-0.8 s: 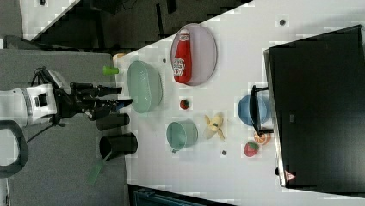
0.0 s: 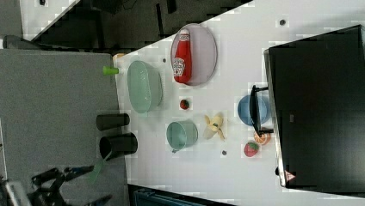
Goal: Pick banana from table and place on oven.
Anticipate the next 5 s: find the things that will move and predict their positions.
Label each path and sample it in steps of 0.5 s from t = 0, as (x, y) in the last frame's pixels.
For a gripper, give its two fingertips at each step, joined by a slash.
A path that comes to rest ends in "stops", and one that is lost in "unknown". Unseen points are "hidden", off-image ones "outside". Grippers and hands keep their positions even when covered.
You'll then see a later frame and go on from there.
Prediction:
plush peeled banana: (214, 126) (214, 126) (214, 126) (214, 126) (214, 125) (213, 124) (202, 117) (183, 110) (155, 111) (131, 113) (217, 112)
black robot gripper: (94, 168)/(112, 196) (143, 142)/(159, 164) (183, 121)/(197, 138) (196, 117)/(210, 133) (204, 117)/(216, 131) (206, 123)/(217, 131) (197, 118)/(207, 124) (178, 111)/(190, 118) (149, 112)/(163, 121) (124, 113)/(141, 124) (208, 112)/(224, 125)

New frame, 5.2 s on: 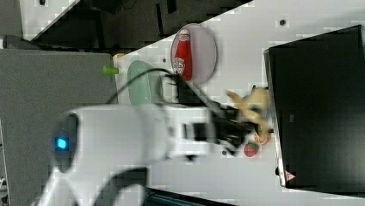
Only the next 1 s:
plush peeled banana: (251, 112) (280, 120) (309, 129)
black robot gripper: (242, 112)/(257, 125) (264, 112)/(278, 131) (286, 113)/(298, 137)

